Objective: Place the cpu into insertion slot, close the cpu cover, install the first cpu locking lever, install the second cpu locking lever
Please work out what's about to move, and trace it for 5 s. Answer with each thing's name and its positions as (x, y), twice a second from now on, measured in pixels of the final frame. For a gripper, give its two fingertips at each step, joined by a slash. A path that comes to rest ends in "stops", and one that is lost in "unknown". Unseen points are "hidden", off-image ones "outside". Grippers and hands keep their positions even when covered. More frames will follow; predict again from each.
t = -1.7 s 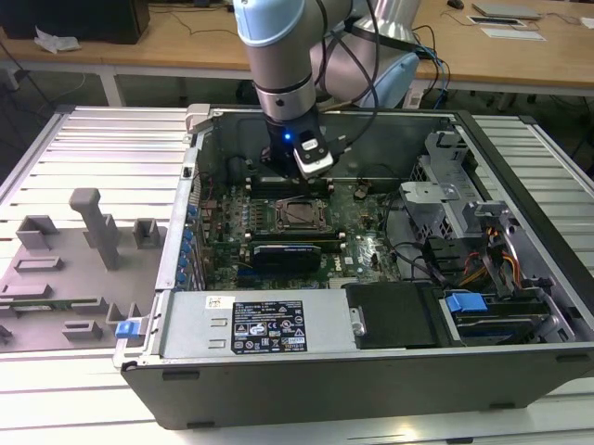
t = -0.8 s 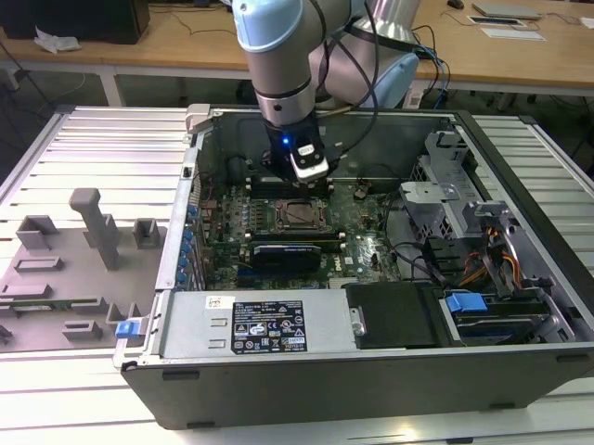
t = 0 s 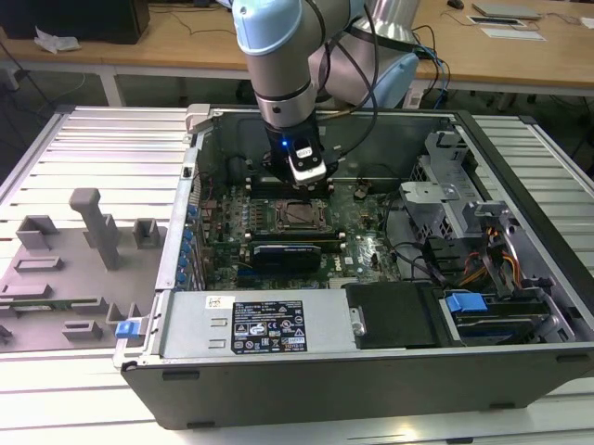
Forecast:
gripper: (307, 198)/(307, 198) (307, 198)/(307, 198) (308, 194)/(308, 193) (308, 190)/(308, 190) (305, 192)/(305, 192) (302, 196)/(302, 196) (300, 200)/(300, 200) (299, 206)/(298, 206) stops

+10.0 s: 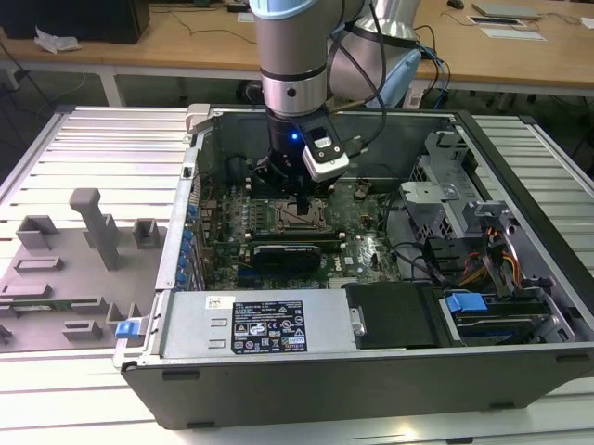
gripper: (303, 212)/(303, 212) (304, 217)/(304, 217) (302, 220)/(302, 220) (301, 222)/(301, 222) (300, 224)/(300, 224) (299, 226)/(299, 226) (298, 227)/(298, 227) (295, 227)/(295, 227) (291, 227)/(291, 227) (289, 227)/(289, 227) (285, 228)/(285, 228)

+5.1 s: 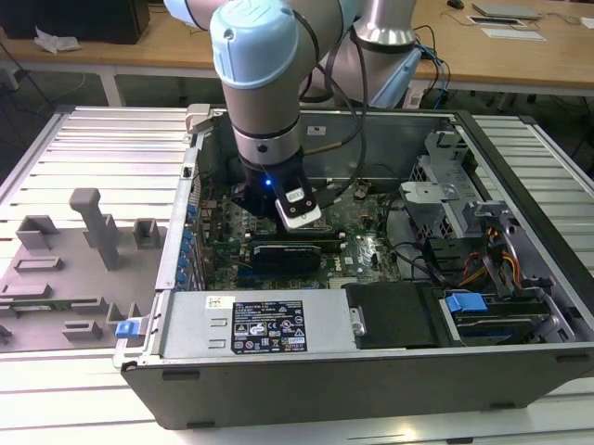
gripper: (284, 229)/(283, 229) (283, 229)/(282, 229) (280, 230)/(279, 230) (275, 230)/(275, 230) (275, 229)/(274, 229) (275, 228)/(274, 228) (276, 223)/(276, 223) (287, 224)/(287, 224) (299, 224)/(298, 224) (300, 217)/(300, 217) (301, 211)/(301, 211)

